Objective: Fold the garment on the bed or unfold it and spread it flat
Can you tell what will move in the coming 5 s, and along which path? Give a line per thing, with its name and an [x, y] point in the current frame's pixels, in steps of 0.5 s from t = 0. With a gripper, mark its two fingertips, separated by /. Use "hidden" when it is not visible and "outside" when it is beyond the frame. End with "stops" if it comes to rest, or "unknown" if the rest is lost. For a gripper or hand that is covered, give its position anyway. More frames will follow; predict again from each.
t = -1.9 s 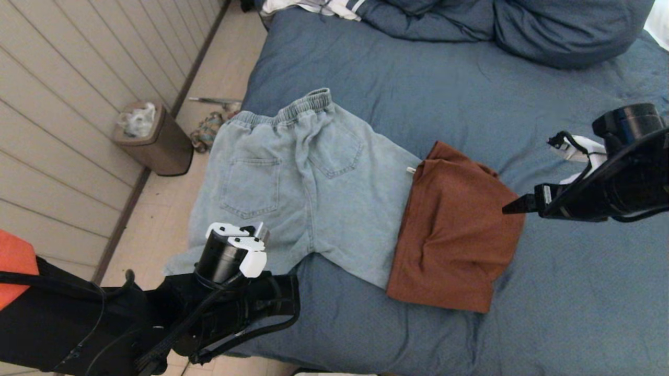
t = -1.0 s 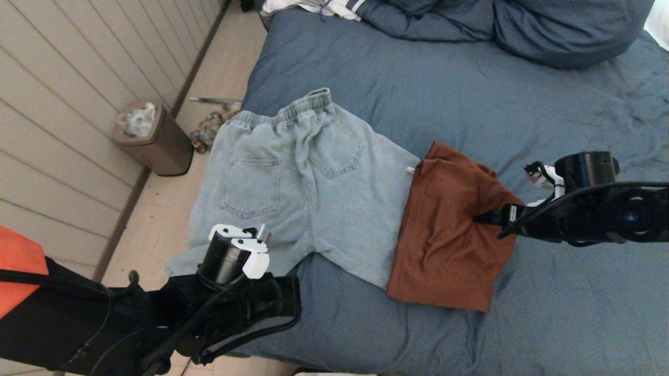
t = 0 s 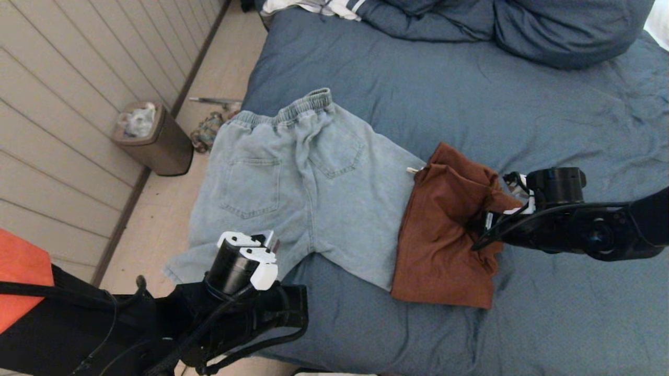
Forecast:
folded rust-brown garment: [453, 230] [502, 220] [566, 224] [615, 247] stops
robot's left gripper: [303, 293]/[304, 293] [306, 292]/[307, 292] [306, 293]/[307, 293] [307, 295]/[308, 295] [307, 297]/[308, 297] [308, 299]/[309, 299] [307, 291]/[308, 291] [303, 286]/[304, 286] [293, 276]/[294, 276] [293, 277]/[294, 277] [279, 263]/[280, 263]
robot's right gripper: [470, 225]/[486, 229] [529, 205]/[535, 207] [611, 220]/[618, 222] [653, 246]/outside [642, 238]/outside outside [628, 226]/[649, 236] [483, 191]/[484, 191] [406, 185]/[408, 185] [388, 176]/[390, 175] [389, 177]/[391, 177]

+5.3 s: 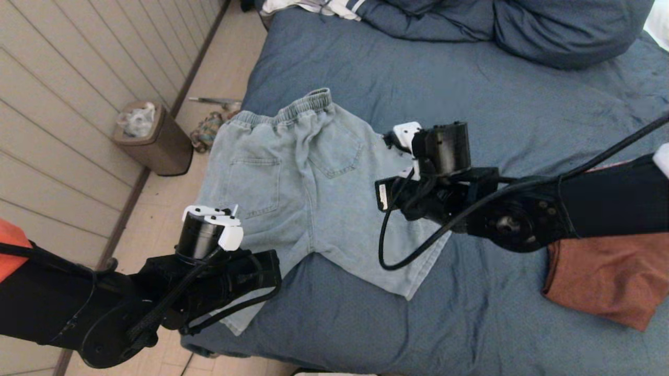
light blue denim shorts: [307, 205] [307, 205] [307, 205] [307, 205] [307, 205] [307, 205] [308, 205] [321, 201] [366, 197] [427, 196] [456, 198]
robot's right gripper: [384, 182]/[386, 182] [415, 221]/[417, 221] [398, 241]/[418, 233] [420, 195]/[455, 192] [423, 183]/[462, 183] [424, 191]/[462, 190] [439, 189]/[449, 189] [480, 178]/[482, 179] [550, 167]/[553, 168] [625, 169]/[628, 170] [665, 168]/[668, 168]

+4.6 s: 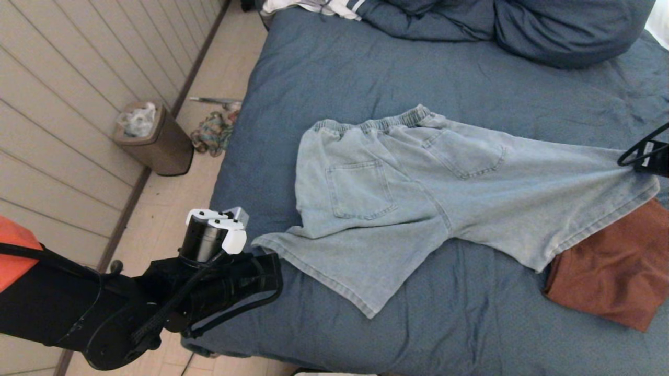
light blue denim shorts: [440, 196] [456, 199] [411, 205] [391, 211] [383, 217] [378, 218] stops
robot's left gripper: [277, 264]/[278, 264] [279, 266]/[279, 265] [280, 265]/[281, 265] [278, 258]/[279, 258] [273, 251]/[274, 251] [267, 243]/[268, 243] [269, 246]/[270, 246] [296, 254]/[297, 254] [304, 252]/[305, 252] [299, 246]/[300, 245] [298, 248]/[299, 248]
robot's right gripper: [639, 169]/[642, 170] [654, 165]/[657, 166] [502, 139]/[504, 140] [367, 192]/[370, 192] [307, 233]/[309, 232] [276, 259]/[298, 248] [290, 244]/[332, 227] [370, 167]/[413, 166] [383, 133]/[426, 137] [383, 115]/[427, 118] [382, 130]/[405, 129]

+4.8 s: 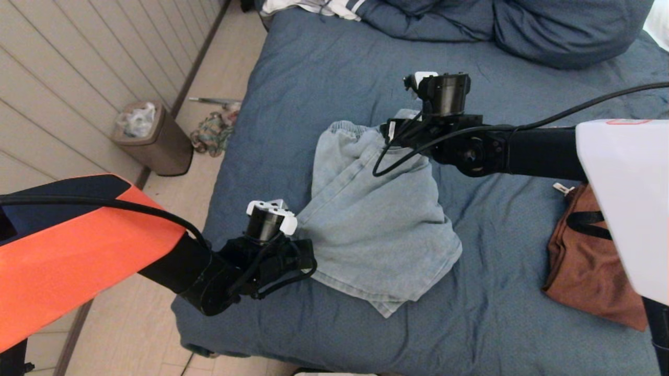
robot's left gripper: [298, 247]/[299, 247] [297, 250]/[298, 250] [297, 249]/[298, 249] [298, 248]/[299, 248] [296, 245]/[297, 245] [300, 263]/[301, 263] [302, 265]/[303, 265] [301, 261]/[302, 261] [288, 244]/[288, 244] [290, 246]/[291, 245] [293, 244]/[321, 241]
robot's right gripper: [379, 125]/[413, 125] [390, 127]/[393, 127] [378, 121]/[380, 121] [354, 112]/[357, 112] [330, 111]/[333, 111] [341, 136]/[344, 136] [335, 135]/[353, 132] [338, 114]/[376, 113] [375, 158]/[383, 160] [411, 248]/[423, 250] [402, 300]/[440, 300]

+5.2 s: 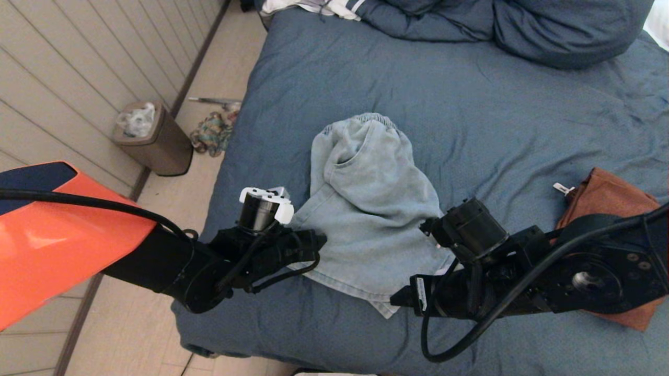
light blue denim shorts: [371, 219] [371, 219] [370, 219] [369, 218] [368, 217] [367, 216] [368, 213] [373, 208] stops
robot's left gripper: [293, 240]/[325, 237] [281, 228]/[320, 231] [268, 224]/[311, 225] [264, 222]/[306, 221] [263, 224]/[306, 223] [264, 225]/[306, 224] [263, 228]/[305, 226] [260, 225]/[305, 221] [276, 238]/[323, 238] [282, 247]/[327, 246] [274, 239]/[317, 234]
robot's right gripper: [392, 305]/[435, 305] [385, 314]/[434, 313] [373, 314]/[424, 313] [365, 308]/[414, 310] [356, 284]/[404, 293] [368, 289]/[390, 293] [379, 287]/[385, 288] [407, 261]/[413, 262] stops

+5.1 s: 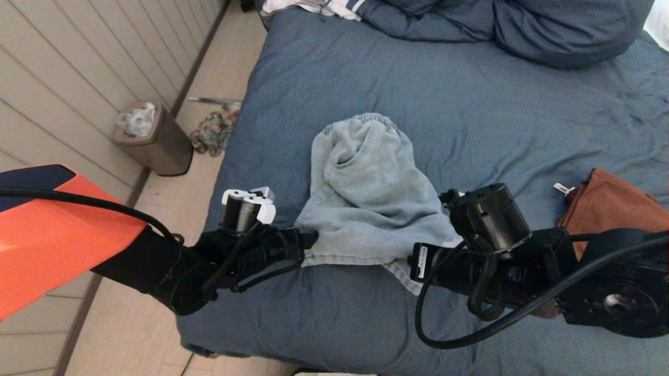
light blue denim shorts: [373, 206] [373, 205] [374, 206] [374, 207] [374, 206] [373, 206] [376, 235] [379, 282] [382, 299] [381, 283] [375, 235]
robot's left gripper: [274, 239]/[317, 234] [277, 227]/[319, 221] [294, 229]/[338, 224] [296, 233]/[335, 229] [311, 229]/[316, 228] [308, 223]/[311, 223] [299, 278]/[303, 279] [303, 369]/[308, 371] outside [312, 352]/[316, 354] [310, 222]/[313, 221]
robot's right gripper: [411, 263]/[417, 264] [410, 266]/[416, 267] [409, 268]/[416, 269] [409, 269]/[415, 270] [409, 270]/[415, 271] [410, 268]/[416, 269] [439, 300]/[446, 300] [462, 350]/[469, 350] outside [473, 335]/[481, 335] [435, 239]/[442, 240]

